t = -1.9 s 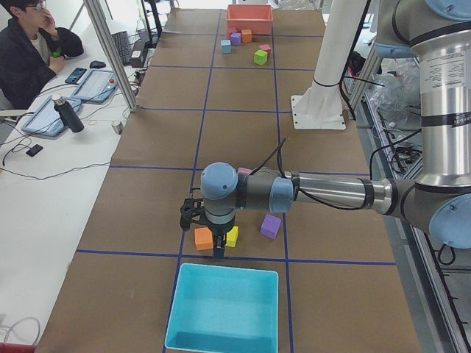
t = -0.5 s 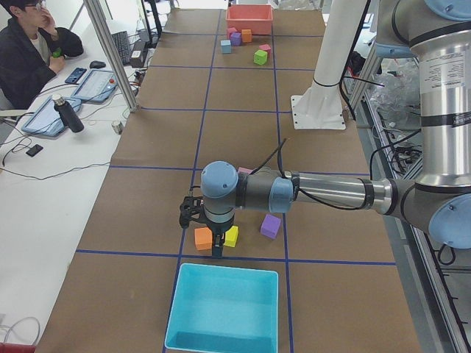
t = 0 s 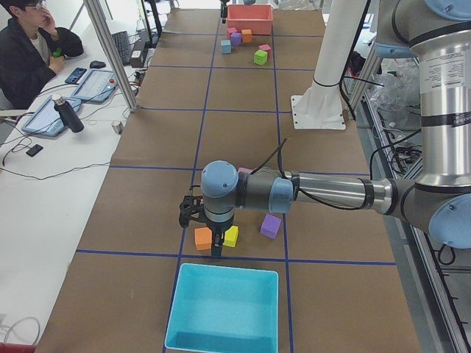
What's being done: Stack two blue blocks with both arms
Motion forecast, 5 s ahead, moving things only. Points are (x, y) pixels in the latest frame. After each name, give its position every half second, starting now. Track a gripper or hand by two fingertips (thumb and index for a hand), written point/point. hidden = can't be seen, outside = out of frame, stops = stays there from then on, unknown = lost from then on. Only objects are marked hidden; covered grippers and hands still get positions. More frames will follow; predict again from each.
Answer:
light blue block: (226, 46) (226, 46) (226, 46) (226, 46) (223, 46) (219, 48) (218, 66) (221, 83) (229, 98) (232, 105) (232, 105)
robot's right gripper: (223, 24)/(221, 18) (222, 39)/(221, 33) (223, 46)/(221, 39) (225, 50)/(223, 43) (226, 51)/(224, 46) (219, 52)/(217, 48) (214, 69)/(214, 65) (222, 92)/(224, 87) (229, 109)/(230, 102) (231, 110)/(232, 104) (232, 111)/(233, 104)

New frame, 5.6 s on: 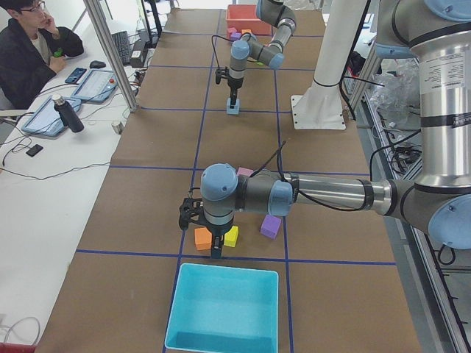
hand on the left: (43, 19)/(44, 13) (44, 20)/(46, 14) (44, 20)/(46, 13) (41, 20)/(43, 12) (38, 19)/(39, 10) (36, 19)/(35, 11) (35, 18)/(31, 11) (34, 17)/(27, 10) stops
robot's left gripper: (217, 254)/(221, 227) (203, 240)/(210, 215) (159, 187)/(177, 168) (167, 160)/(185, 145) (189, 153)/(204, 139) (204, 163)/(219, 151) (212, 175)/(226, 163) (214, 178)/(228, 166) (219, 175)/(232, 161) (222, 178)/(234, 164) (226, 178)/(235, 167)
robot's right gripper: (231, 108)/(231, 97) (220, 76)/(221, 67) (203, 40)/(204, 32) (211, 15)/(210, 8) (230, 3)/outside (238, 4)/outside stops

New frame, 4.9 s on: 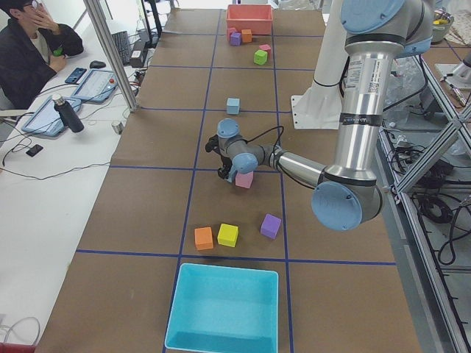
light blue block: (227, 173) (228, 148) (229, 124) (230, 103) (230, 92) (230, 93) (231, 96) stops
robot's left gripper: (225, 178)/(236, 166) (226, 169)/(234, 161) (223, 137)/(228, 128) (229, 106)/(232, 98) (229, 98)/(231, 91) (230, 101)/(232, 94) (231, 102)/(232, 95) (232, 104)/(234, 94) (231, 98)/(234, 87) (224, 93)/(230, 81) (202, 124)/(215, 113)

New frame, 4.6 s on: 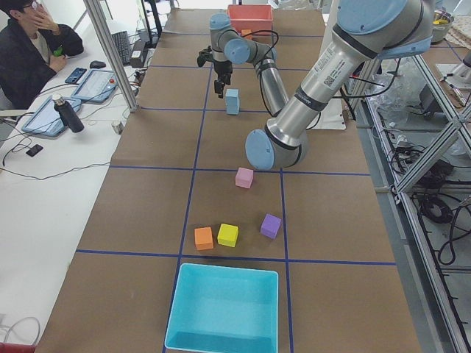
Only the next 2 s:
hand on the left: (34, 17)/(26, 9) (38, 19)/(33, 12) (43, 21)/(40, 15) (47, 22)/(46, 17) (48, 20)/(46, 16)
robot's left gripper: (221, 98)/(228, 86) (198, 134)/(211, 122) (190, 190)/(202, 173) (201, 239)/(213, 217) (217, 254)/(225, 228)

